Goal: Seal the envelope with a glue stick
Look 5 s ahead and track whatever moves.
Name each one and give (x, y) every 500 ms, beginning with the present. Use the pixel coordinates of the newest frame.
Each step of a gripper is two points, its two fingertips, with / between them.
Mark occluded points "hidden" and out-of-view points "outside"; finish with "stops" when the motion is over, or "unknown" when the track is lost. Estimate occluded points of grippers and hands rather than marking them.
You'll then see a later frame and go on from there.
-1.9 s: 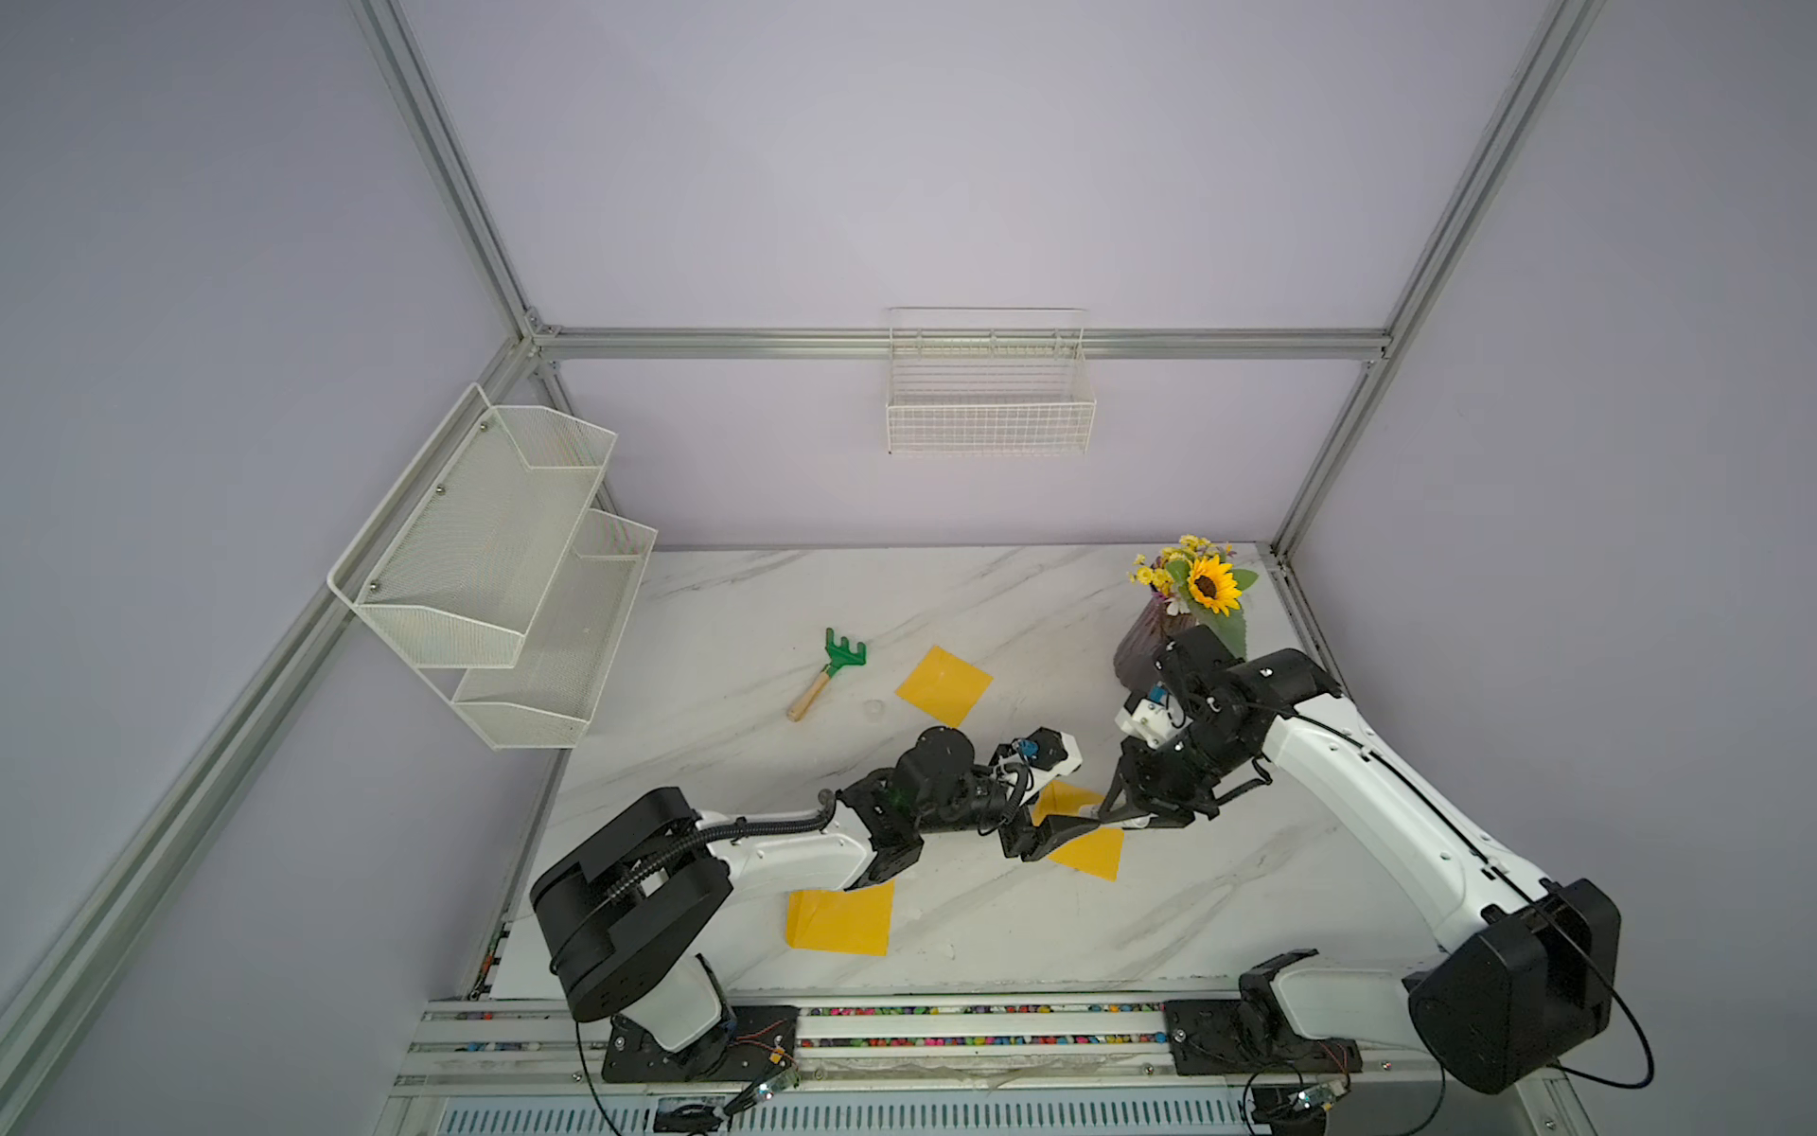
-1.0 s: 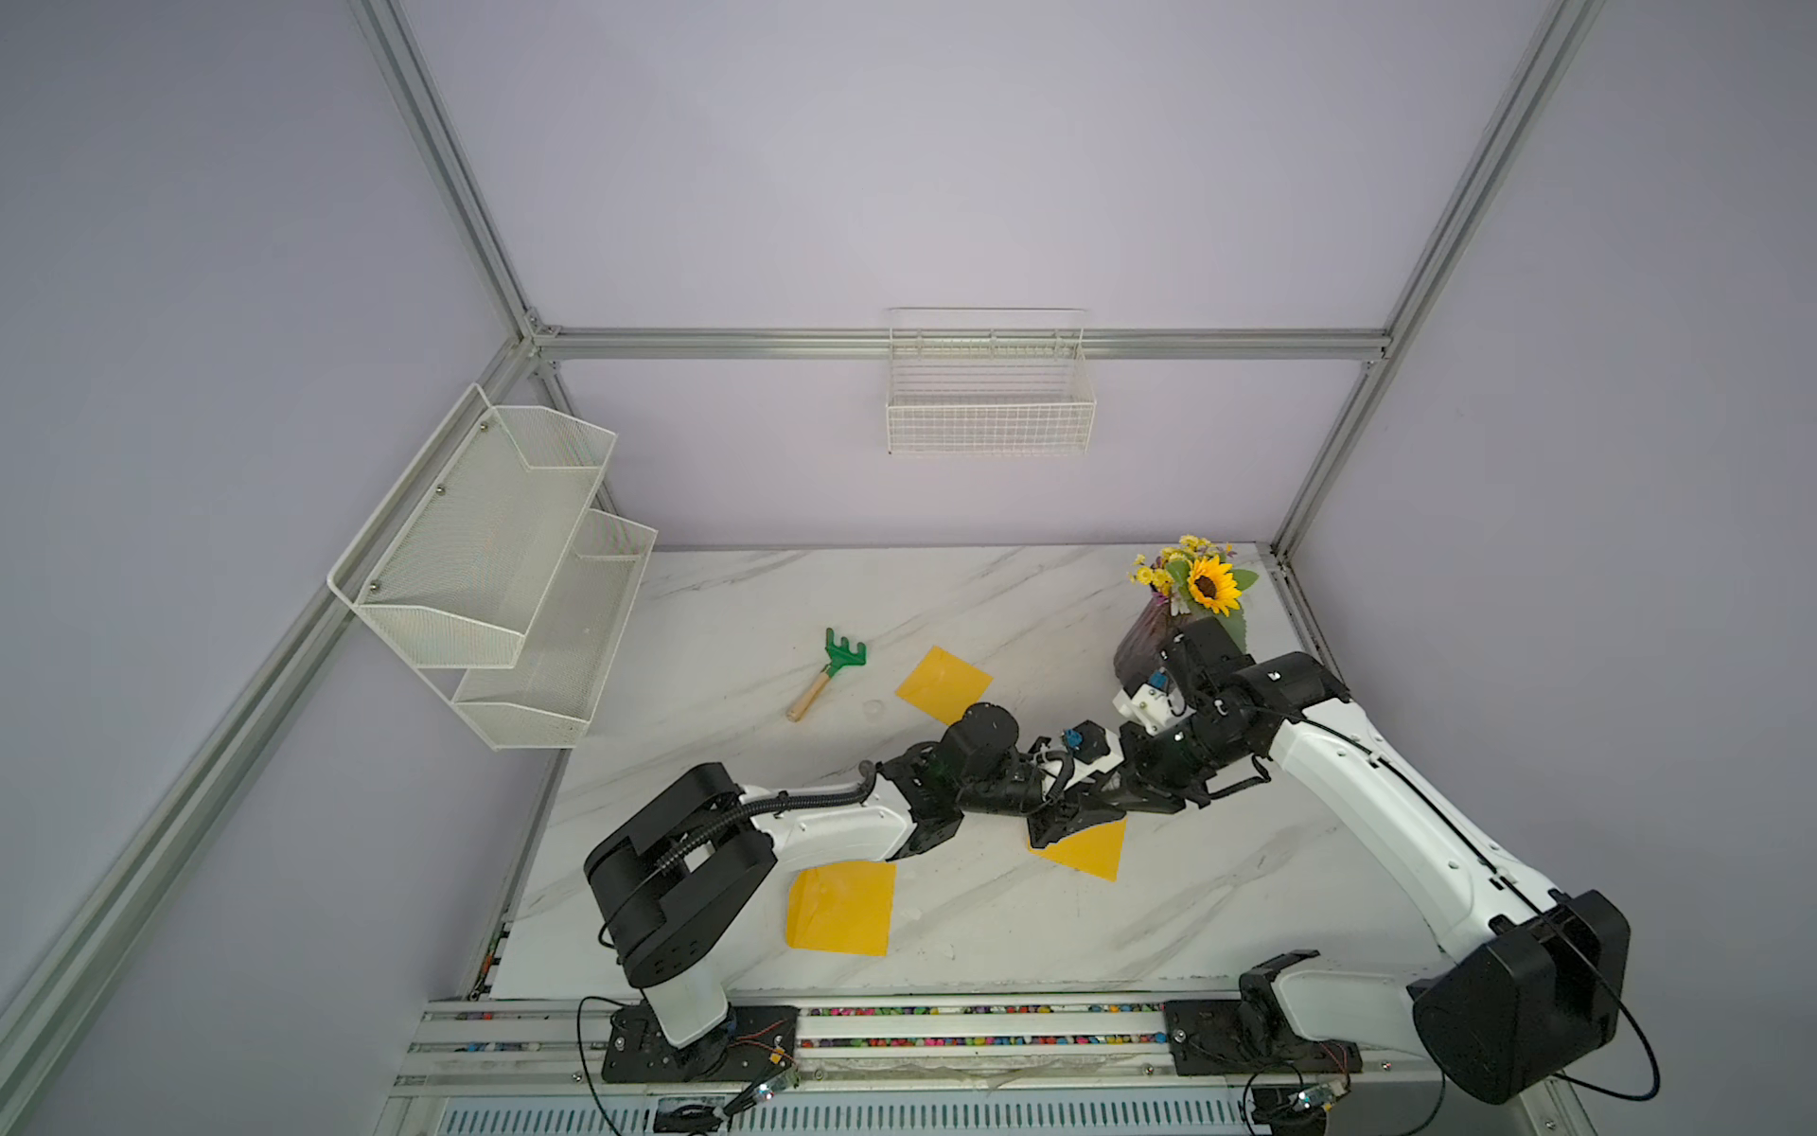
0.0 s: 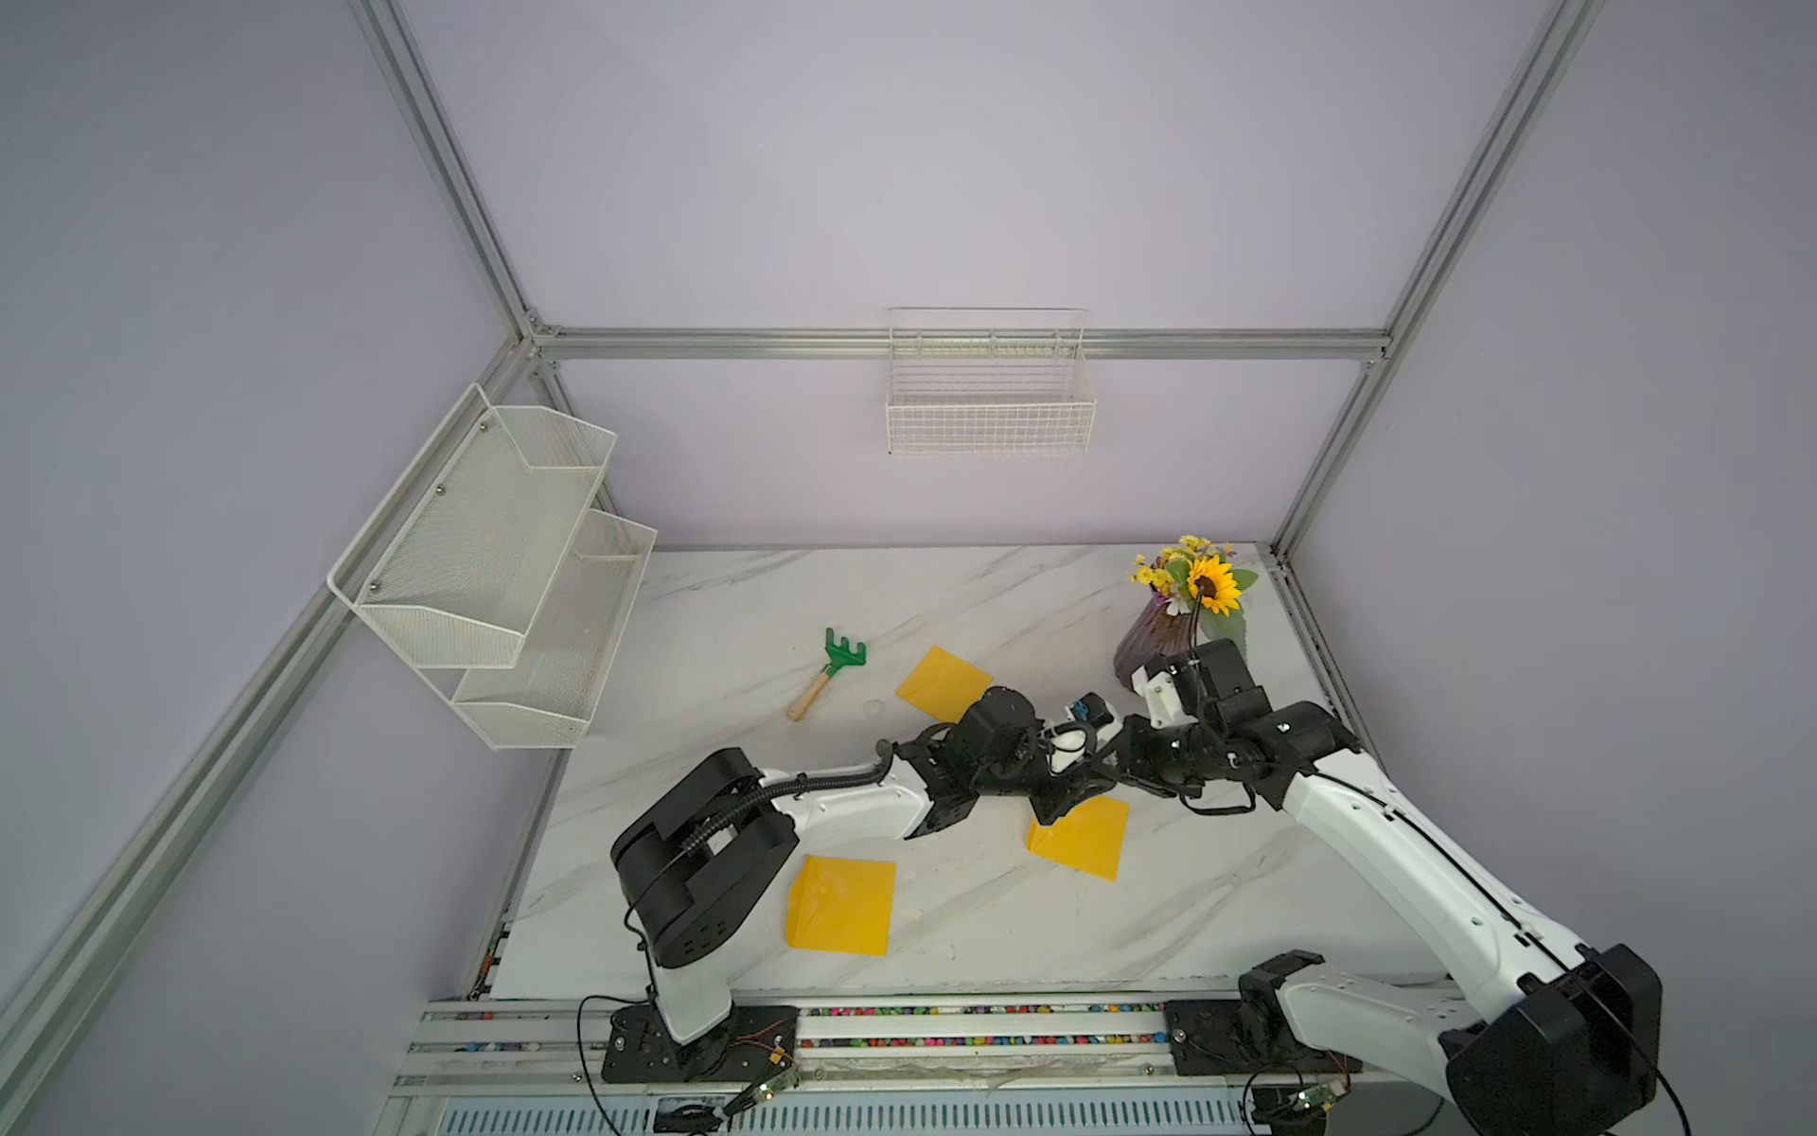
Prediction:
yellow envelope: (1079, 832) (1079, 832) (1079, 832) (1079, 832) (1079, 832) (1072, 838) (1054, 849) (1035, 849) (1025, 853) stops
white glue stick: (1096, 778) (1093, 781) (1087, 787) (1086, 790) (1084, 794) (1073, 806) (1053, 812) hidden hidden hidden hidden
robot's left gripper: (1106, 765)/(1116, 782) (1096, 762)/(1110, 784) (1044, 773)/(1069, 794) (1020, 830)/(1035, 839) (1028, 835)/(1032, 837) (1023, 836)/(1024, 836) (999, 846)/(1000, 846) (976, 847)/(977, 847) stops
robot's right gripper: (1092, 764)/(1108, 769) (1090, 764)/(1106, 768) (1089, 767)/(1106, 769) (1083, 772)/(1100, 774) (1085, 774)/(1102, 776) (1075, 794)/(1091, 790) (1030, 793)/(1044, 784) (1025, 822)/(1039, 812) (1004, 823)/(1018, 812) (1023, 828)/(1041, 821) (1008, 839)/(1024, 831)

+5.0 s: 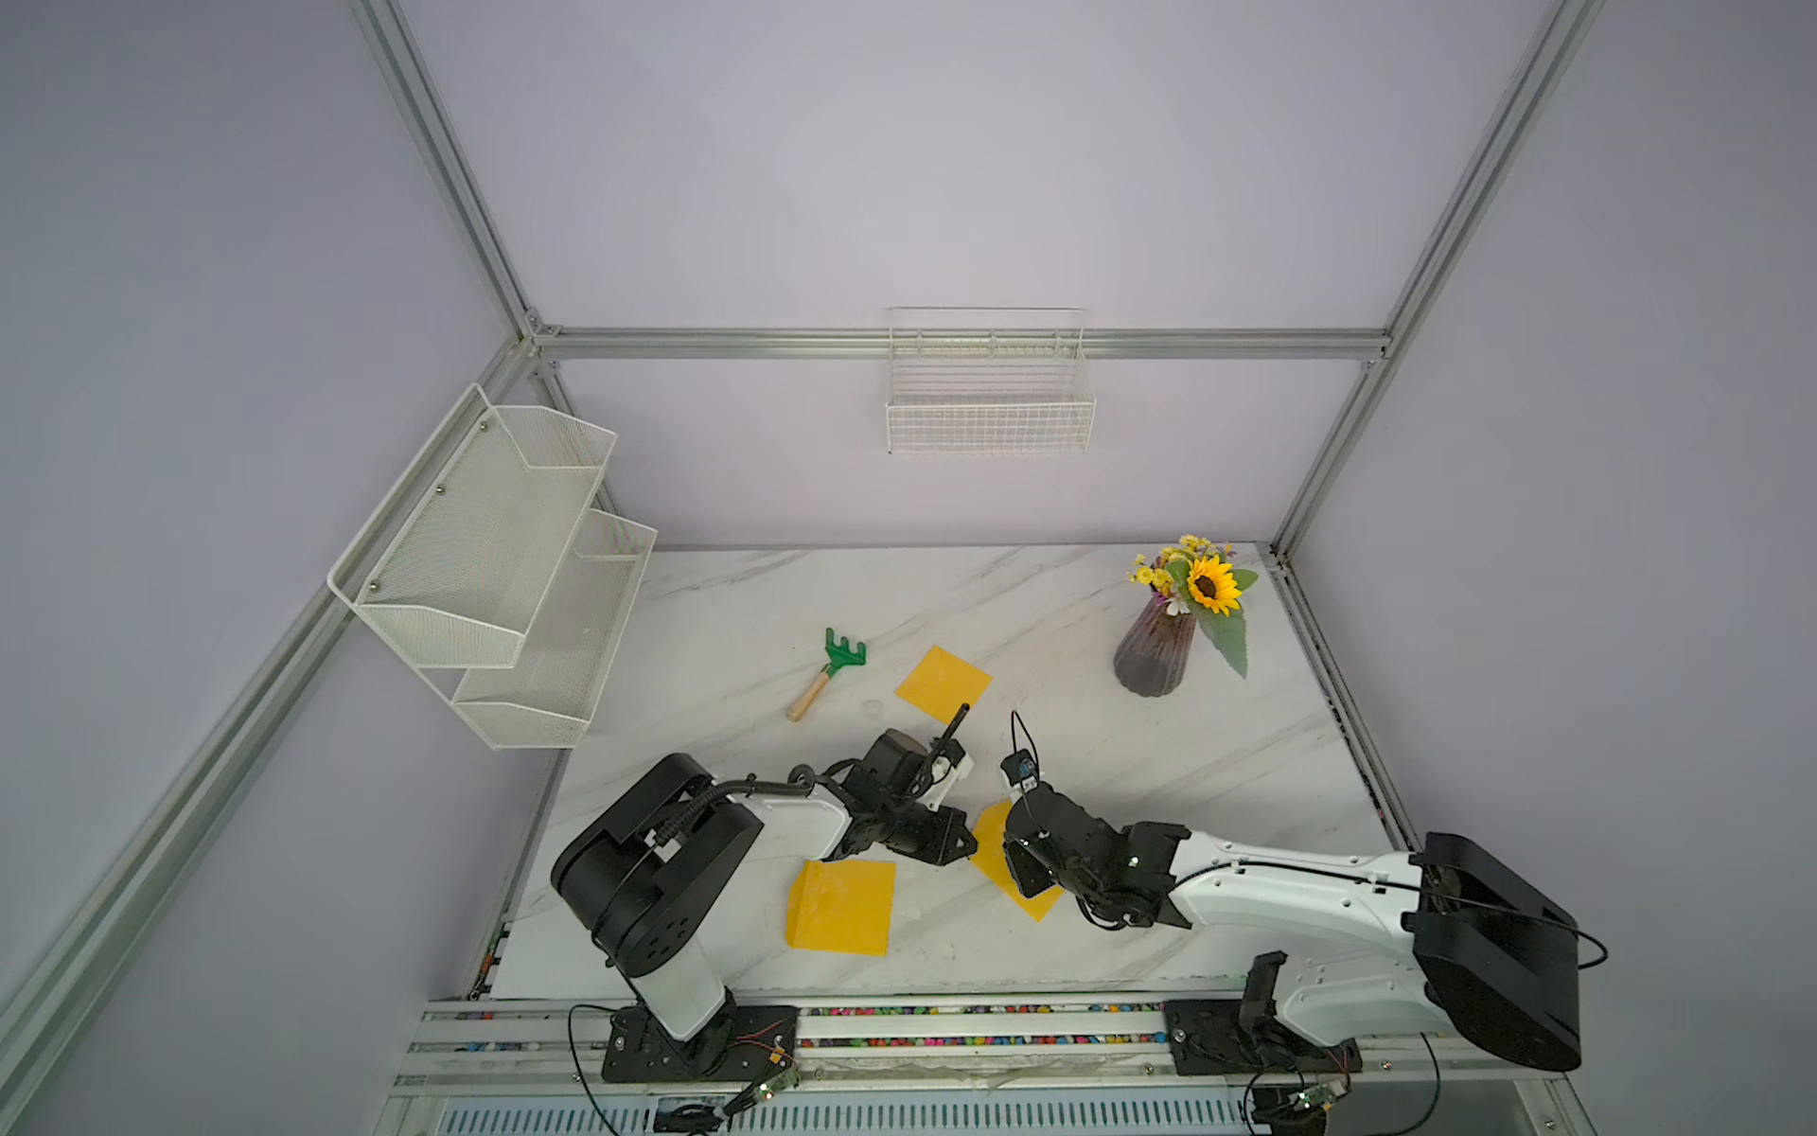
yellow envelope: (1022, 858) (1022, 858) (1022, 858) (1022, 858) (1022, 858) (1022, 858) (1037, 858) (1053, 863) (1063, 873) stops
robot's left gripper: (973, 847)/(974, 847) (973, 847)/(974, 847) (973, 847)/(973, 847) (973, 847)/(973, 847) (972, 847)/(973, 847) (971, 846)/(973, 847) (976, 845)/(977, 845) (1004, 860)/(1005, 861) stops
robot's right gripper: (1008, 839)/(1024, 831) (1012, 838)/(1028, 830) (1027, 829)/(1045, 824) (1008, 838)/(1026, 833) (991, 849)/(1007, 843) (1024, 856)/(1042, 850) (1030, 841)/(1048, 837) (1047, 838)/(1066, 837) stops

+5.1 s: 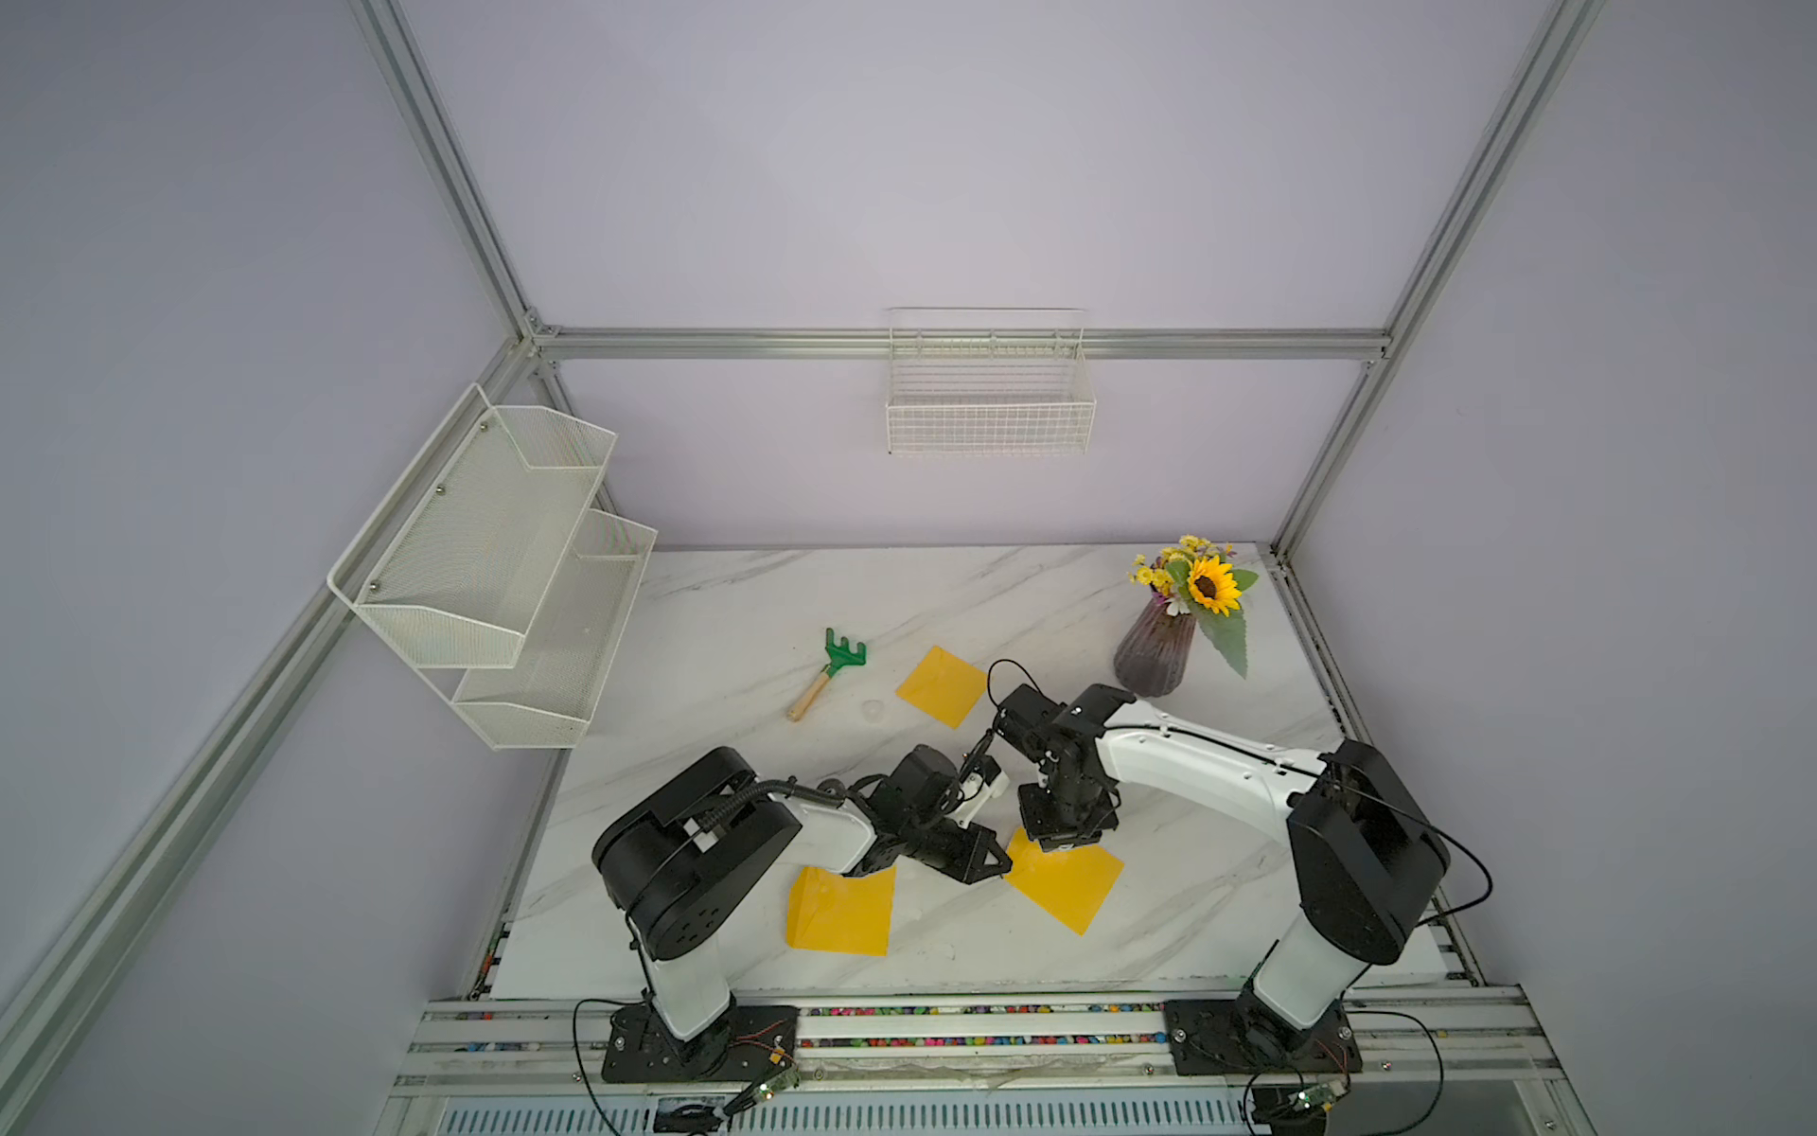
yellow envelope: (1065, 875) (1065, 875) (1065, 875) (1065, 875) (1065, 875) (1065, 875) (1065, 875) (1053, 863) (1023, 856) stops
white glue stick: (1042, 841) (1039, 841) (1042, 841) (1047, 847) (1061, 857) (1069, 863) (1063, 861) hidden hidden (1087, 784) (1087, 786)
robot's left gripper: (1009, 867)/(1010, 867) (1009, 867)/(1010, 867) (1009, 866)/(1010, 867) (1008, 867)/(1009, 867) (1008, 866)/(1009, 867) (1008, 866)/(1009, 866) (1008, 866)/(1009, 866) (1004, 860)/(1005, 860) (956, 854)/(971, 859) (970, 800)/(987, 806) (974, 818)/(977, 819)
robot's right gripper: (1052, 847)/(1071, 845) (1043, 848)/(1062, 847) (1043, 853)/(1061, 851) (1048, 855)/(1066, 851) (1042, 876)/(1060, 872) (1057, 874)/(1076, 871) (1054, 873)/(1072, 871) (1049, 849)/(1067, 847) (1065, 799)/(1083, 800) (1084, 787)/(1102, 789) (1087, 790)/(1105, 792)

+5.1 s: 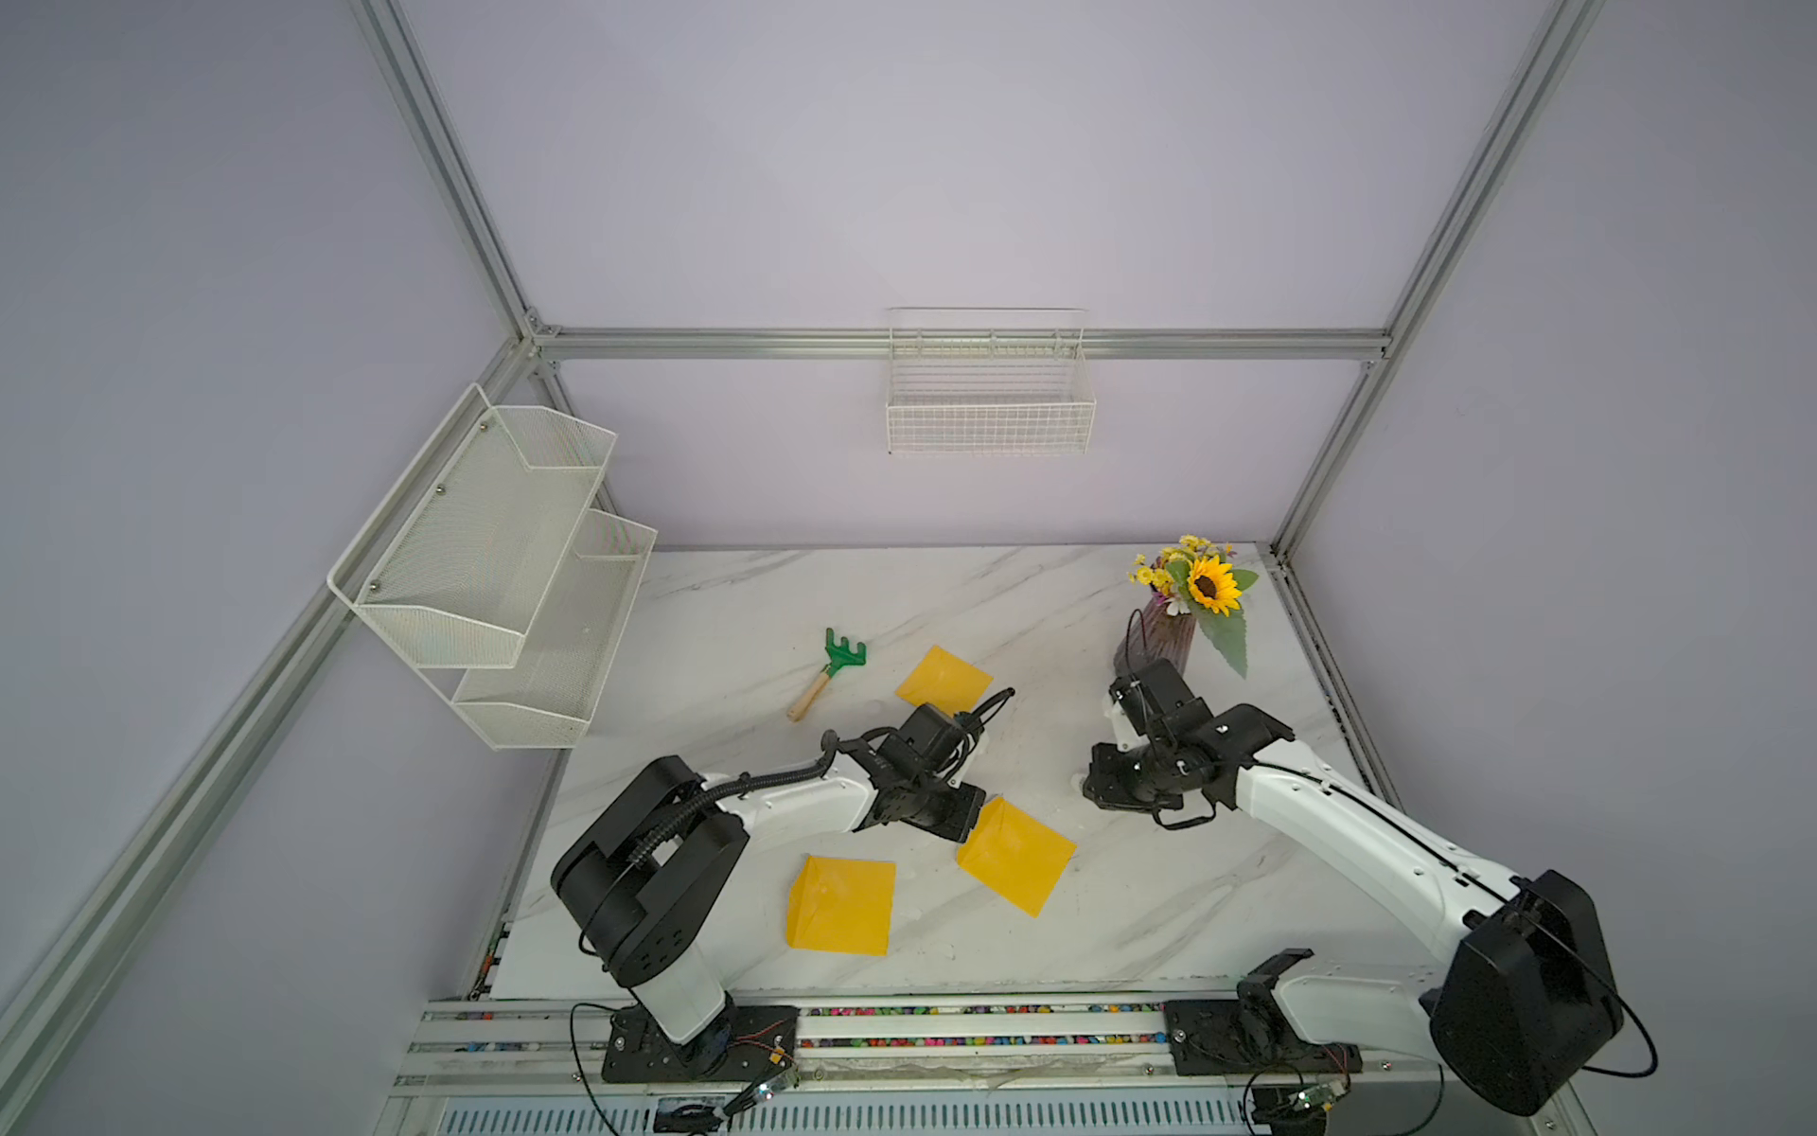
yellow envelope: (1016, 855) (982, 841) (991, 842) stops

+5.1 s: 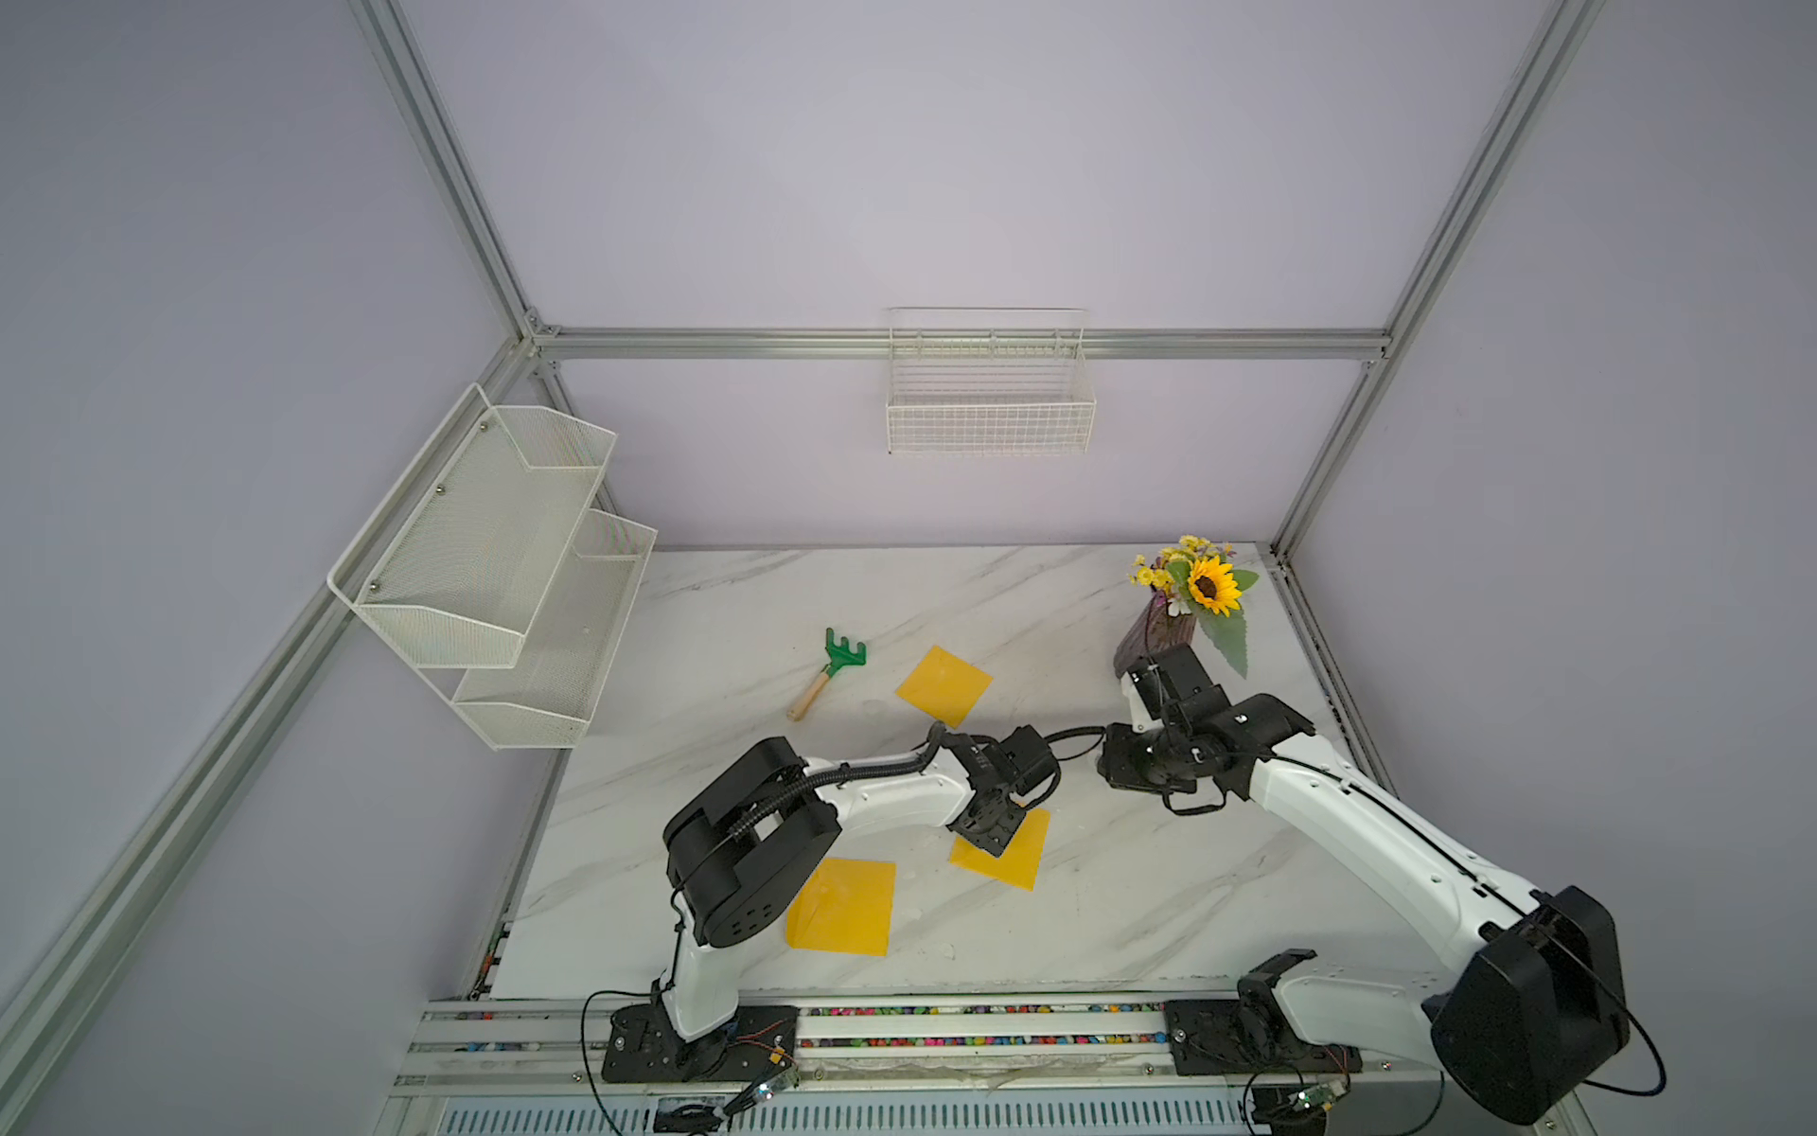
yellow envelope: (1002, 843) (1002, 841) (1002, 841) (1002, 838) (1002, 838) (1007, 838) (1006, 837) (1010, 832) (1008, 830) (1030, 790) (1024, 717)
robot's left gripper: (974, 817)/(983, 823) (973, 806)/(981, 811) (977, 799)/(983, 804) (973, 801)/(982, 807) (977, 843)/(979, 845) (983, 847)/(984, 848) (980, 839)/(981, 840) (985, 836)/(986, 837) (992, 818)/(993, 819) (1011, 787)/(1012, 788) (1014, 694)/(1019, 696)

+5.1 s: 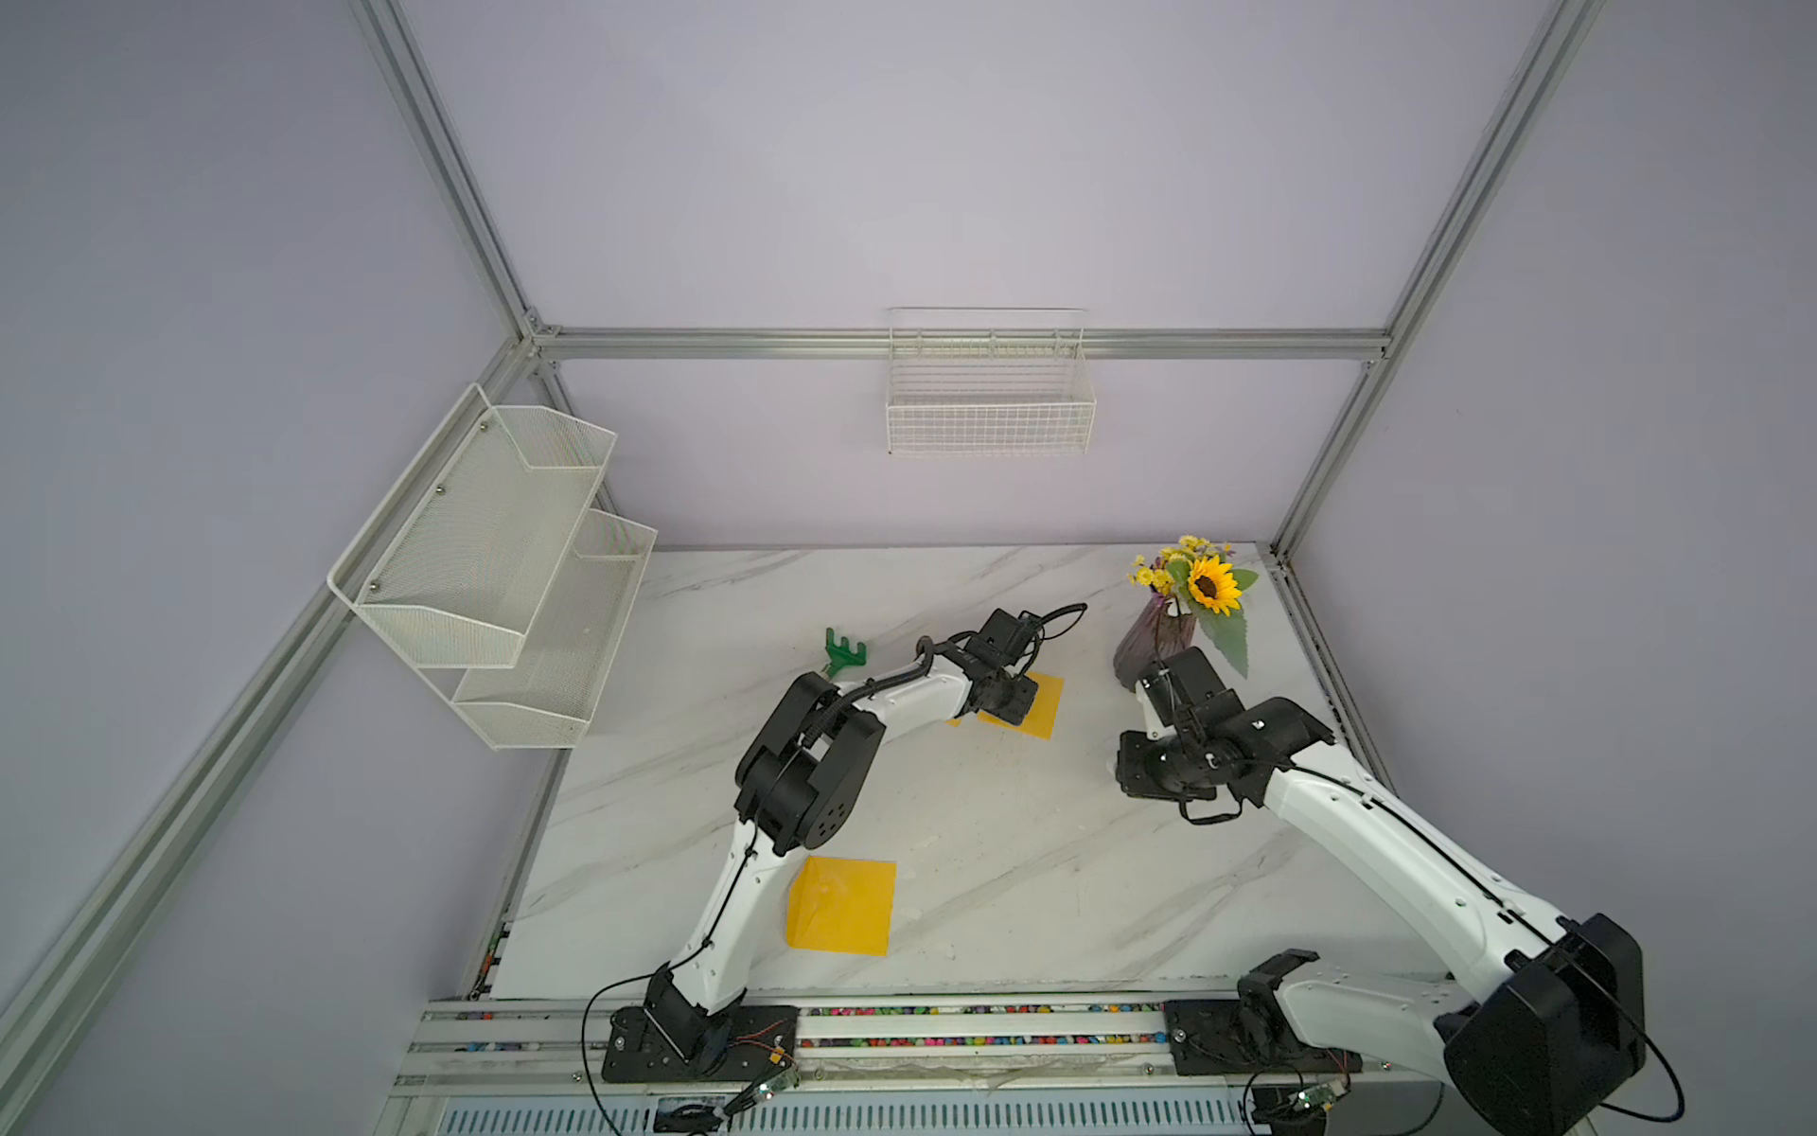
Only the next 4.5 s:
yellow envelope: (840, 906) (840, 906) (840, 906) (840, 906) (840, 906) (839, 898) (866, 875) (958, 858) (1054, 859) (1082, 861)
white glue stick: (1119, 772) (1113, 767) (1091, 762) (1081, 759) (1076, 761) (1076, 765) (1079, 772) (1082, 799) (1080, 835) (1082, 846)
robot's left gripper: (1009, 690)/(1022, 697) (1000, 636)/(1028, 651) (908, 757)/(938, 764) (805, 875)/(839, 868) (774, 924)/(801, 913) (794, 938)/(804, 934) (812, 921)/(814, 920) (926, 872)/(927, 872) (1011, 864)/(1013, 864) (1032, 876)/(1033, 876)
robot's right gripper: (1122, 774)/(1141, 776) (1114, 769)/(1133, 771) (1089, 761)/(1107, 763) (1076, 761)/(1093, 762) (1077, 765)/(1094, 766) (1078, 770)/(1095, 771) (1080, 773)/(1097, 774) (1083, 795)/(1100, 795) (1084, 834)/(1102, 836) (1072, 858)/(1092, 857)

